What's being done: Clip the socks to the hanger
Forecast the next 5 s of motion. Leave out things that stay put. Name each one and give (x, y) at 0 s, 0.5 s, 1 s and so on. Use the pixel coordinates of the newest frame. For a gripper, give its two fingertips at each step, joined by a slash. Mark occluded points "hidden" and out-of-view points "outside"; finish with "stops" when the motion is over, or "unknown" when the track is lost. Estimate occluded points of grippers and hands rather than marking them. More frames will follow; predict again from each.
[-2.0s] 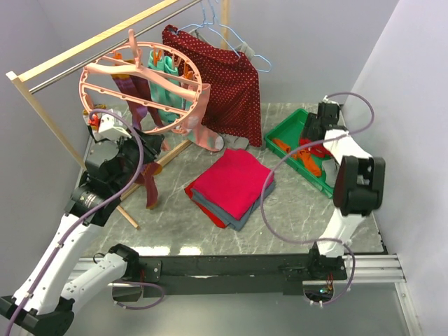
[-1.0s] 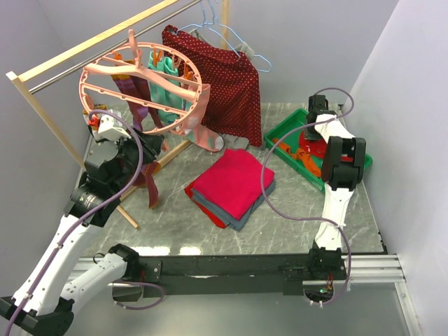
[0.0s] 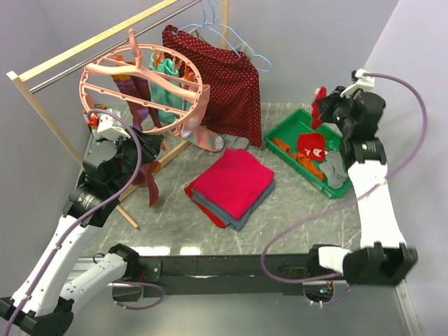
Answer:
red sock: (318, 108) (236, 136) (203, 159) (182, 167) (178, 169) (176, 170) (174, 171) (173, 171) (173, 171) (174, 169) (172, 168)
robot's right gripper: (318, 100)/(318, 100) (241, 124)/(241, 124) (200, 144)/(200, 144) (182, 153)/(182, 153) (176, 153)/(176, 153) (170, 154)/(170, 154) (168, 160)/(168, 160) (167, 159)/(167, 159) (168, 156)/(168, 156) stops

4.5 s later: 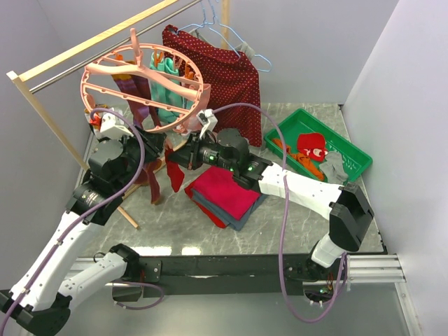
red sock: (174, 169) (172, 168) (168, 174) (168, 170) (169, 166) (169, 163) (169, 161) (172, 164) (167, 162) (161, 162) (164, 165)
robot's left gripper: (159, 135)/(163, 134) (159, 136)/(164, 134) (161, 136)/(166, 134) (157, 138)/(169, 134) (153, 139)/(167, 135) (148, 139)/(164, 135) (145, 139)/(162, 135) (151, 139)/(167, 135) (156, 139)/(172, 134) (160, 138)/(174, 134) (165, 137)/(173, 135)
robot's right gripper: (168, 156)/(168, 156) (167, 155)/(167, 155) (166, 152)/(166, 152) (163, 155)/(169, 152) (193, 136)/(201, 130) (188, 139)/(192, 129) (180, 134)/(182, 122) (180, 134)/(179, 129) (173, 137)/(174, 135) stops

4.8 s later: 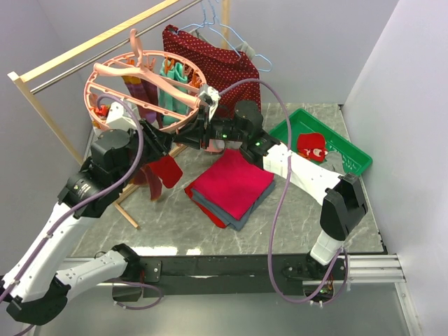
red sock: (165, 166) (163, 163) (165, 161) (167, 160) (166, 159) (164, 157) (162, 155) (162, 150) (168, 158) stops
robot's left gripper: (162, 137)/(172, 134) (167, 135)/(171, 133) (168, 134)/(170, 133) (168, 132)/(170, 131) (169, 131)/(171, 131) (170, 131)/(171, 131) (165, 133)/(176, 130) (162, 132)/(179, 127) (169, 132)/(184, 128) (168, 130)/(180, 126) (172, 128)/(178, 126)
robot's right gripper: (172, 139)/(172, 136) (172, 140)/(173, 136) (174, 144)/(175, 139) (173, 149)/(174, 146) (172, 154)/(174, 144) (172, 146)/(175, 139) (174, 143)/(175, 140) (174, 142)/(174, 140) stops

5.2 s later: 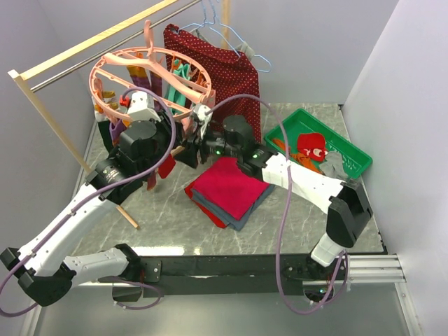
red sock: (311, 146) (311, 146) (311, 146) (311, 146) (311, 146) (308, 145) (302, 144) stops
robot's right gripper: (174, 156)/(181, 144) (241, 140)/(257, 134) (298, 131)/(313, 136) (308, 145)/(322, 152) (317, 140)/(327, 148) (318, 142)/(318, 142) (313, 139)/(313, 139) (288, 137)/(291, 138) (301, 142)/(311, 147) (307, 145)/(316, 151) (309, 150)/(312, 152)

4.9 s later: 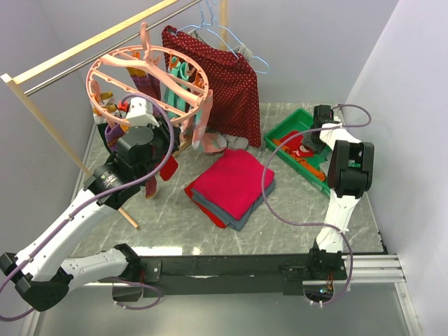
red sock: (298, 144) (300, 144) (327, 128) (317, 145) (308, 146) (303, 146) (303, 146) (308, 151) (312, 152) stops
robot's right gripper: (307, 148)/(314, 153) (314, 149)/(314, 149) (345, 99)/(345, 99) (320, 125)/(320, 125) (288, 130)/(300, 129) (301, 130)/(312, 135) (306, 144)/(317, 153) (322, 154)/(334, 164) (290, 127)/(304, 128) (285, 148)/(295, 147) (292, 146)/(293, 146)

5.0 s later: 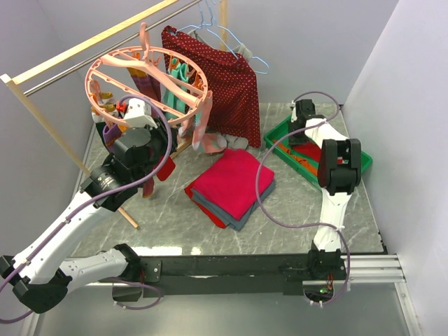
red sock: (313, 152) (314, 149) (314, 149) (314, 149) (314, 149) (308, 140) (285, 113) (234, 142) (214, 153) (198, 161) (192, 163)
robot's right gripper: (292, 146)/(294, 146) (303, 139)/(303, 139) (290, 137)/(299, 137) (289, 142)/(296, 141) (294, 142)/(294, 142) (303, 129)/(303, 129) (291, 102)/(291, 102) (238, 131)/(238, 131) (199, 151)/(199, 151) (192, 151)/(192, 151) (189, 151)/(189, 151)

